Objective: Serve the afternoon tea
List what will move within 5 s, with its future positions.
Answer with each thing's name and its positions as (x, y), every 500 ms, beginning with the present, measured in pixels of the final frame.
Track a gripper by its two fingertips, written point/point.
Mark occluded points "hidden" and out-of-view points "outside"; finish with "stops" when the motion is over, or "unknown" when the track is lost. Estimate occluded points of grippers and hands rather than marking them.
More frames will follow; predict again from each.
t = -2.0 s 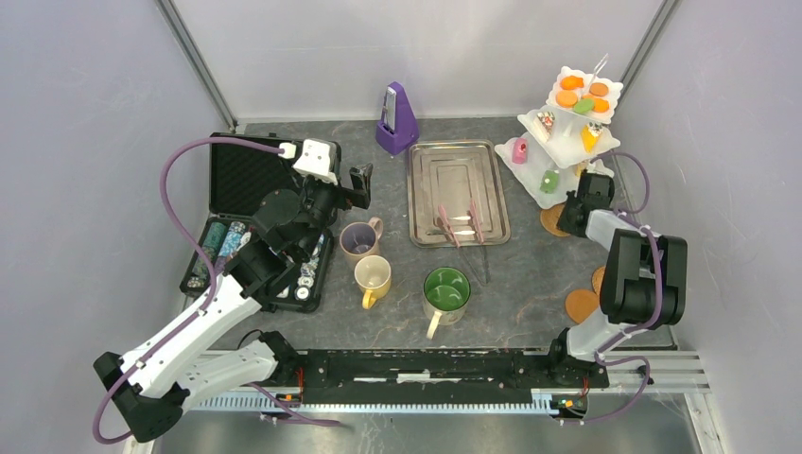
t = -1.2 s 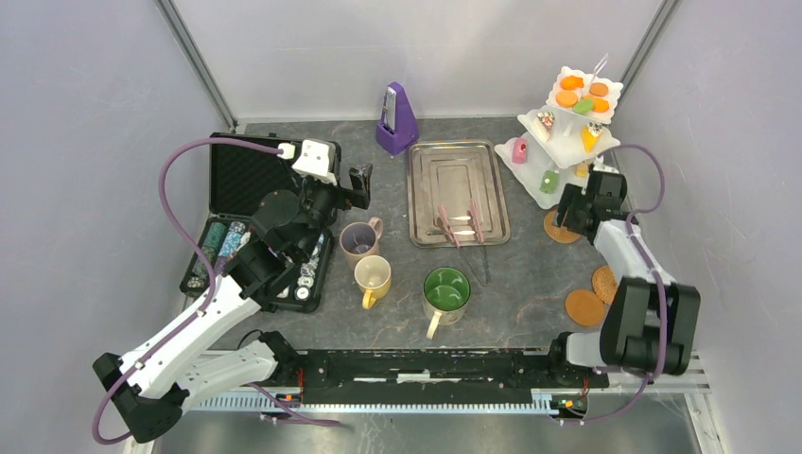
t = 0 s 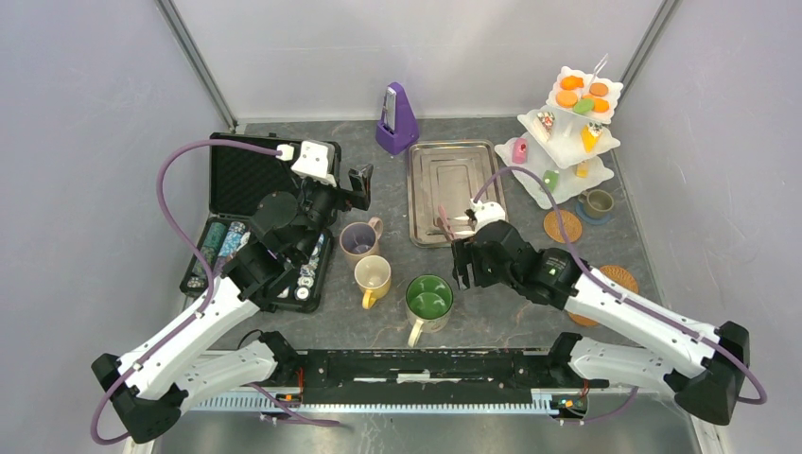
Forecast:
green-lined floral mug: (429, 302) (429, 302) (436, 302) (543, 233) (572, 226) (568, 220) (573, 210) stops
robot's right gripper: (453, 274)/(481, 264) (440, 300)/(457, 292) (457, 285)/(457, 285) (572, 232)/(572, 232) (598, 233)/(598, 233) (591, 228)/(591, 228) (597, 217)/(597, 217) (595, 222)/(595, 222) (583, 194)/(610, 211) (606, 244)/(627, 259) (607, 286)/(615, 294)

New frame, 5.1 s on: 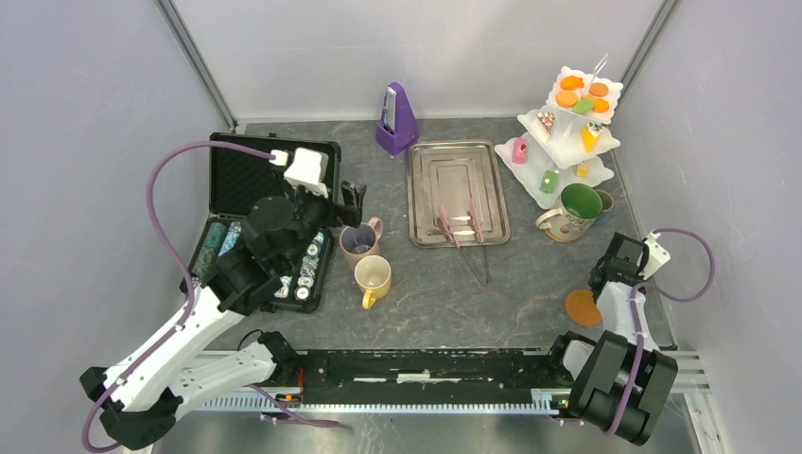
pink mug with purple interior: (360, 240) (360, 240) (360, 240) (361, 240) (360, 240) (357, 242) (355, 245) (419, 229) (529, 201) hidden hidden
robot's left gripper: (322, 174)/(363, 184) (315, 192)/(356, 202) (315, 194)/(356, 204) (310, 195)/(350, 204) (300, 194)/(342, 201) (300, 193)/(342, 200) (299, 193)/(341, 199) (299, 193)/(341, 200) (301, 193)/(343, 200) (308, 193)/(349, 202) (309, 194)/(350, 202)
robot's right gripper: (607, 286)/(615, 293) (600, 264)/(609, 271) (590, 250)/(611, 265) (551, 181)/(584, 190) (393, 222)/(421, 216) (351, 240)/(377, 235) (369, 235)/(372, 235) (382, 224)/(382, 224) (525, 181)/(525, 181) (641, 230)/(641, 230) (642, 255)/(642, 255)

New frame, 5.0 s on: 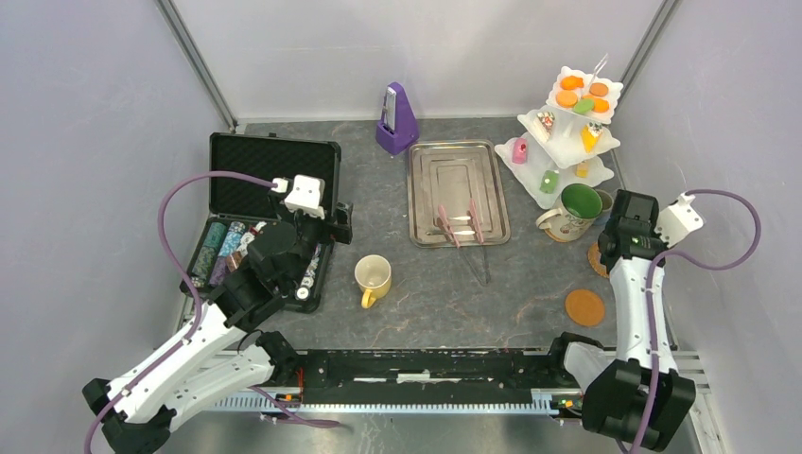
smooth orange coaster: (584, 306) (584, 306) (584, 306) (584, 306) (584, 306) (584, 306) (583, 303) (582, 301) hidden hidden (559, 276)
robot's right gripper: (641, 256)/(641, 256) (635, 266)/(635, 266) (640, 263)/(640, 263) (641, 261)/(641, 261) (639, 234)/(657, 256) (597, 209)/(622, 224) (584, 289)/(599, 304) (582, 294)/(588, 300) (556, 270)/(561, 275) (538, 265)/(547, 272) (503, 234)/(534, 235)

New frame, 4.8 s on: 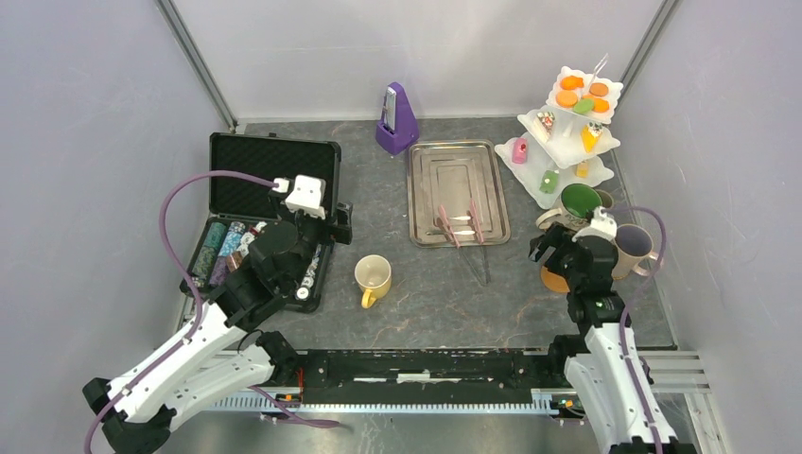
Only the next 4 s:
yellow mug: (372, 277) (372, 277) (373, 279) (375, 283) (449, 259) (542, 271) (560, 266) stops
robot's right gripper: (530, 241)/(558, 251) (428, 267)/(458, 256) (380, 271)/(412, 261) (388, 272)/(392, 271) (463, 249)/(463, 249) (564, 266)/(564, 266) (580, 265)/(580, 265) (580, 270)/(580, 270) (566, 242)/(601, 261)

